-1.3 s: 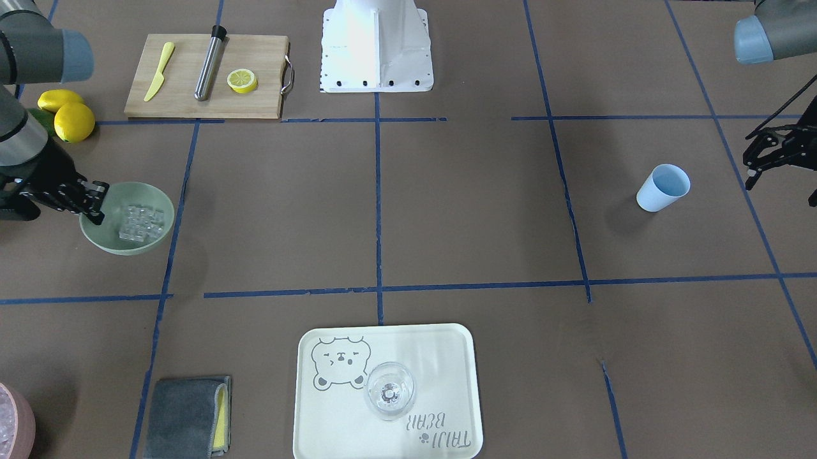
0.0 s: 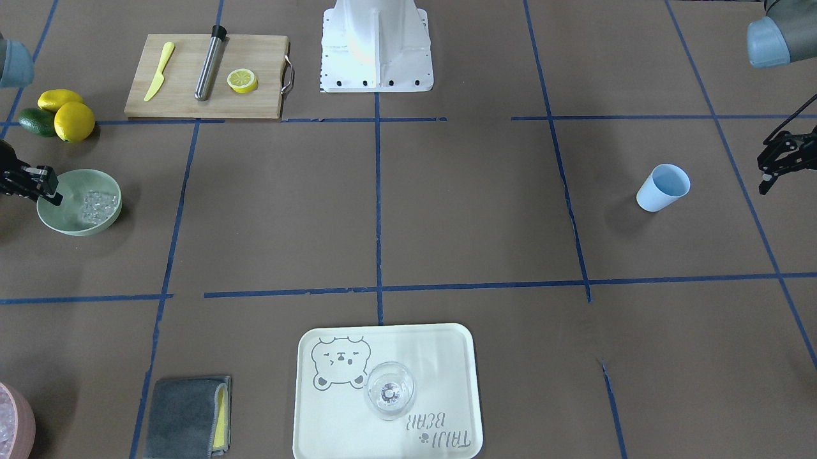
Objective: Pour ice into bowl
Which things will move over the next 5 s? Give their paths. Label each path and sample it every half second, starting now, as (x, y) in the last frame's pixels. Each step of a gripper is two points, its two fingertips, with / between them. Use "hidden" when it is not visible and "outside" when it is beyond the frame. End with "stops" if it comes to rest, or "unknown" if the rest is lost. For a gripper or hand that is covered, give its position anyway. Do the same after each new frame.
robot's left gripper: outside/(764, 191) outside/(765, 191) outside/(790, 189) outside outside outside outside outside outside outside outside
robot's right gripper: (60, 202)/(49, 202) (40, 203)/outside outside outside outside outside outside outside outside stops

